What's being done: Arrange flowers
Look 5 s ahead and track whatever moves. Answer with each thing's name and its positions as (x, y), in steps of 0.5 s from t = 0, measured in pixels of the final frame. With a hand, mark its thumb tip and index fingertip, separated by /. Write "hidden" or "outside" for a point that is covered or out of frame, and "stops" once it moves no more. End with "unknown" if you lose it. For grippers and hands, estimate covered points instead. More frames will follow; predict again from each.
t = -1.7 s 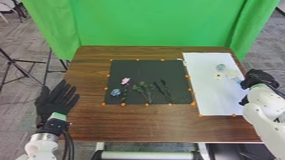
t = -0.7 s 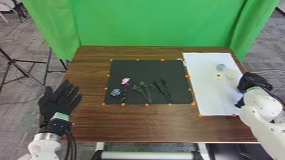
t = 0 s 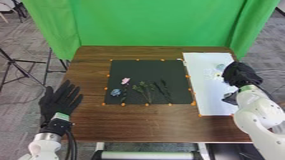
blue flower head: hidden (143, 72) (126, 76) hidden hidden (136, 84) stops
left hand: (49, 87)/(69, 80) (51, 85)/(69, 79) (60, 78)/(78, 73) (60, 77)/(78, 73) (59, 78)/(77, 73) (58, 78)/(76, 73) (53, 80)/(72, 75) (49, 83)/(68, 77) (47, 84)/(66, 78) stops
right hand: (226, 81)/(224, 77) (160, 74)/(154, 70) (129, 76)/(123, 72) (135, 81)/(129, 77) (138, 82)/(131, 77) (147, 81)/(138, 75) (174, 79)/(168, 74) (202, 78)/(197, 73) (214, 78)/(211, 75) (216, 79)/(213, 77) (211, 79)/(208, 76)

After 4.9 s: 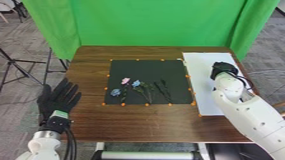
small white flower with dark centre: hidden hidden hidden (150, 72) (151, 79) hidden (152, 83) stops
large cream flower head: hidden hidden hidden (231, 74) (231, 74) (231, 74) (231, 74) hidden hidden hidden (217, 67)
left hand: (47, 85)/(66, 79) (49, 84)/(68, 78) (50, 83)/(69, 77) (52, 82)/(71, 76) (52, 82)/(71, 76) (52, 82)/(70, 77) (51, 83)/(69, 77) (49, 83)/(68, 77) (52, 83)/(71, 77) stops
right hand: (215, 80)/(212, 77) (193, 77)/(190, 74) (171, 74)/(168, 71) (152, 74)/(150, 70) (153, 81)/(150, 77) (154, 83)/(150, 78) (167, 80)/(162, 74) (210, 70)/(204, 67) (222, 76)/(218, 72) (227, 78)/(224, 74) (223, 76)/(220, 72)

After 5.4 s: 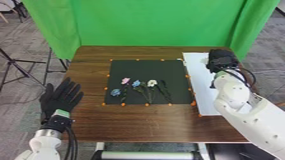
large cream flower head: (206, 61) (162, 67) (160, 78) (161, 81) (162, 82) stops
round pale teal flower head: hidden (220, 67) (220, 67) (220, 67) (220, 67) hidden hidden hidden hidden (202, 70) (185, 83)
right hand: (211, 69)/(208, 64) (167, 71)/(165, 65) (164, 82)/(160, 76) (166, 83)/(162, 77) (174, 82)/(170, 76) (191, 77)/(187, 72) (209, 71)/(205, 67) (218, 73)/(214, 69) (220, 75)/(216, 72) (209, 75)/(206, 70) (188, 86)/(186, 80)

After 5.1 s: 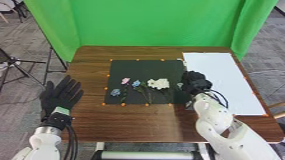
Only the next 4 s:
round pale teal flower head: (181, 86) (174, 87) (174, 84) (175, 86) stops
left hand: (50, 81)/(69, 76) (49, 82)/(68, 76) (49, 82)/(67, 77) (50, 82)/(68, 77) (48, 82)/(67, 76) (44, 81)/(63, 75) (35, 79)/(54, 71) (25, 76)/(45, 68) (20, 75)/(40, 66)
right hand: (184, 89)/(183, 83) (177, 90)/(175, 83) (176, 88)/(176, 80) (176, 90)/(176, 82) (175, 85)/(179, 74) (178, 78)/(185, 65) (188, 74)/(195, 59) (198, 70)/(205, 52) (204, 68)/(211, 48)

